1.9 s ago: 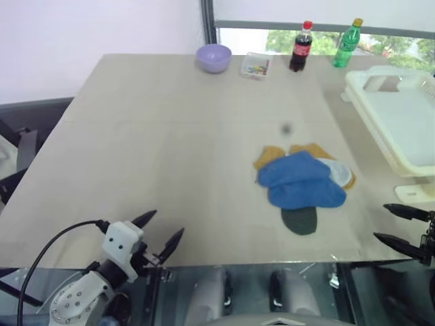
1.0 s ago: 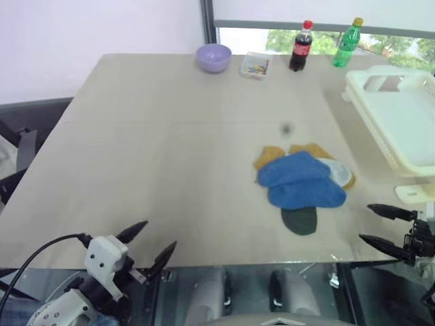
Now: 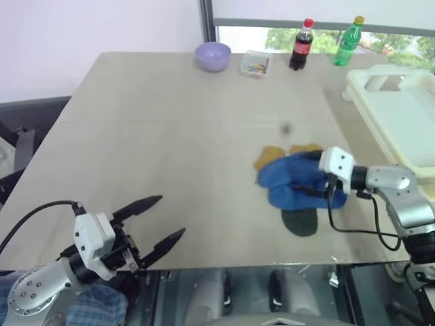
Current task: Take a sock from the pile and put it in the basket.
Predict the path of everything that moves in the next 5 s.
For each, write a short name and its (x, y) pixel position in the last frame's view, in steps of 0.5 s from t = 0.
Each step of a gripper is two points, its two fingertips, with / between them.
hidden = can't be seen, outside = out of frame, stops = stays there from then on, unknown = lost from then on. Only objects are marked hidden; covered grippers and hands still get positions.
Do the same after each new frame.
blue sock: (294, 169) (291, 169) (288, 169) (268, 175) (225, 187) (208, 191) (210, 190) (207, 196) (198, 214) (197, 218) (203, 219)
blue sock: (307, 193) (304, 194) (301, 195) (300, 196) stops
mustard yellow sock: (323, 164) (321, 165) (319, 165) (317, 166) stops
light grey sock: (315, 172) (313, 172) (311, 172) (309, 173) stops
dark green sock: (298, 202) (295, 204) (292, 205) (290, 205) stops
left gripper: (162, 196)/(186, 228) (165, 196)/(188, 228) (167, 196)/(190, 228) (169, 192)/(190, 223) (166, 194)/(188, 224) (169, 188)/(190, 217) (178, 175)/(197, 200) (179, 183)/(193, 200) (173, 209)/(177, 216) (175, 211)/(184, 229) (185, 209)/(195, 228)
right gripper: (300, 155)/(291, 185) (290, 161)/(284, 181) (279, 168)/(277, 177) (258, 177)/(256, 181) (209, 191)/(207, 206) (208, 188)/(204, 206) (233, 182)/(229, 195) (240, 189)/(237, 198) (234, 210)/(231, 217) (238, 211)/(232, 227) (270, 181)/(261, 199)

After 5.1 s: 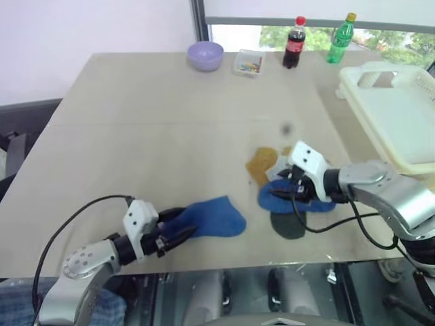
blue sock: (297, 195) (296, 195) (289, 192) (264, 179) (205, 168) (201, 173) (201, 173) (201, 173) (201, 173) (202, 173) (205, 171)
mustard yellow sock: (271, 174) (271, 174) (269, 174) (267, 175) (265, 175) (263, 176) (263, 177) (263, 178) (260, 177) stops
mustard yellow sock: (315, 166) (315, 166) (313, 166) (311, 166) (311, 166) (306, 166) (305, 165) (305, 165) (302, 165) (298, 164) (298, 164)
light grey sock: (305, 172) (305, 172) (303, 172) (301, 173) (301, 173) (295, 173) (294, 173) (293, 173) (290, 172) stops
dark green sock: (287, 205) (287, 205) (285, 205) (282, 204) (281, 204) (279, 204) (279, 204) (279, 205) (276, 205) stops
left gripper: (187, 209)/(197, 228) (181, 194)/(193, 214) (183, 196)/(194, 217) (177, 191)/(186, 215) (167, 187)/(179, 207) (164, 177)/(177, 195) (163, 172)/(176, 188) (161, 168)/(174, 181) (161, 169)/(175, 181) (165, 172)/(177, 181) (174, 174)/(179, 179)
right gripper: (277, 174)/(268, 192) (274, 186)/(273, 190) (267, 179)/(265, 183) (242, 164)/(241, 168) (186, 156)/(185, 161) (235, 152)/(231, 160) (237, 160)/(229, 171) (239, 169)/(227, 183) (231, 173)/(225, 180) (230, 172)/(228, 175) (232, 168)/(230, 171)

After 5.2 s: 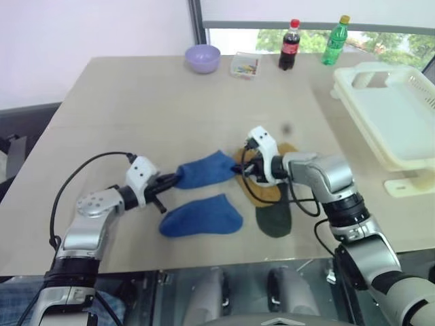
blue sock: (207, 170) (206, 167) (201, 162) (202, 175) (204, 195) (209, 216) stops
mustard yellow sock: (257, 177) (252, 175) (238, 175) stops
left gripper: (178, 175)/(180, 178) (176, 174)/(178, 178) (177, 176)/(179, 178) (173, 182)/(175, 185) (169, 195)/(172, 197) (169, 217)/(171, 220) (171, 212)/(174, 215) (170, 213)/(173, 216) (169, 217)/(172, 219) (173, 218)/(175, 221) (174, 215)/(183, 226)
right gripper: (232, 166)/(231, 170) (232, 162)/(231, 164) (224, 145)/(222, 148) (228, 162)/(226, 166) (238, 190)/(236, 194) (247, 214)/(245, 218) (245, 214)/(242, 218) (241, 214)/(236, 220) (237, 202)/(230, 218) (222, 195)/(219, 216) (223, 203)/(220, 224)

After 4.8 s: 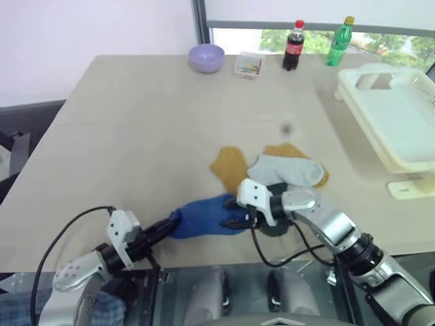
blue sock: (207, 218) (207, 218) (208, 218) (209, 218) (209, 217) (215, 214) (225, 212) (238, 206) (235, 207) (237, 207) (231, 209)
blue sock: (207, 216) (207, 216) (208, 216) (208, 216) (208, 214) (213, 210) (224, 208) (237, 204) (233, 206) (235, 206) (229, 208)
mustard yellow sock: (235, 175) (236, 177) (237, 179) (238, 179) (238, 178) (237, 177) (238, 176) (252, 167) stops
mustard yellow sock: (298, 164) (296, 165) (296, 167) (296, 167) (296, 167) (297, 166) (298, 166) (310, 161) stops
light grey sock: (287, 171) (285, 172) (286, 173) (286, 174) (286, 174) (286, 174) (287, 173) (300, 168) stops
dark green sock: (273, 205) (273, 205) (273, 205) (273, 205) (273, 205) (273, 205) (274, 205) (287, 200) stops
left gripper: (176, 218)/(179, 221) (172, 212)/(189, 232) (175, 210)/(193, 229) (189, 212)/(203, 223) (207, 214)/(211, 215) (202, 199)/(206, 202) (208, 188)/(212, 194) (220, 178)/(222, 185) (224, 170)/(224, 177) (207, 218)/(211, 220) (209, 238)/(213, 240)
right gripper: (223, 203)/(220, 223) (224, 204)/(221, 224) (224, 203)/(221, 223) (224, 203)/(221, 222) (223, 202)/(220, 220) (223, 201)/(219, 221) (226, 202)/(223, 222) (253, 197)/(251, 217) stops

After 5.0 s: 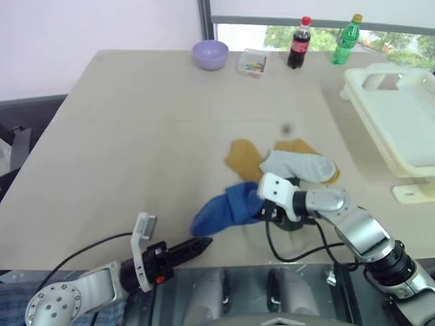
blue sock: (231, 209) (231, 209) (233, 206) (245, 204) (249, 205) (253, 208) (254, 212) stops
blue sock: (229, 208) (229, 208) (232, 205) (245, 201) (248, 203) (252, 206) (253, 210) stops
mustard yellow sock: (251, 166) (251, 166) (251, 166) (251, 166) (252, 166) (252, 166) (252, 166) (252, 165) (256, 160) stops
mustard yellow sock: (308, 160) (308, 160) (308, 160) (308, 160) (308, 160) (308, 160) (308, 160) (307, 158) (309, 147) stops
light grey sock: (298, 166) (298, 166) (298, 166) (298, 167) (298, 167) (298, 167) (298, 167) (298, 164) (301, 153) stops
dark green sock: (285, 198) (285, 198) (285, 198) (286, 198) (287, 198) (287, 198) (287, 198) (288, 192) (297, 173) stops
left gripper: (209, 238)/(213, 240) (198, 228)/(201, 230) (214, 204)/(217, 207) (240, 190)/(243, 193) (256, 188)/(259, 192) (262, 191)/(264, 194) (253, 208)/(255, 211) (249, 211)/(251, 214) (249, 213)/(251, 216) stops
right gripper: (253, 197)/(251, 217) (253, 197)/(251, 217) (253, 197)/(251, 217) (253, 197)/(251, 218) (254, 198)/(251, 220) (273, 193)/(268, 218) (278, 216)/(270, 234) (274, 212)/(264, 222) (277, 183)/(270, 190) (268, 200)/(265, 204) (262, 204)/(259, 208)

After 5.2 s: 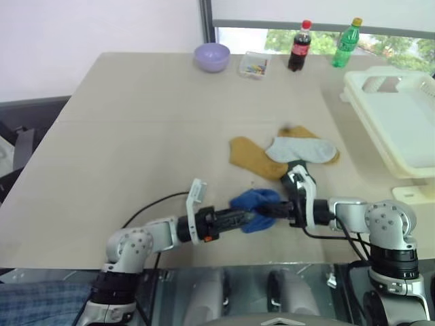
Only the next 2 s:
blue sock: (256, 211) (266, 193) (279, 172) (332, 145) (410, 114)
blue sock: (256, 209) (266, 192) (278, 170) (332, 143) (409, 113)
left gripper: (252, 213)/(255, 217) (249, 194)/(256, 208) (246, 170)/(257, 198) (261, 147)/(276, 180) (281, 133)/(299, 164)
right gripper: (259, 206)/(256, 210) (269, 189)/(267, 193) (282, 169)/(280, 172) (304, 154)/(302, 158) outside

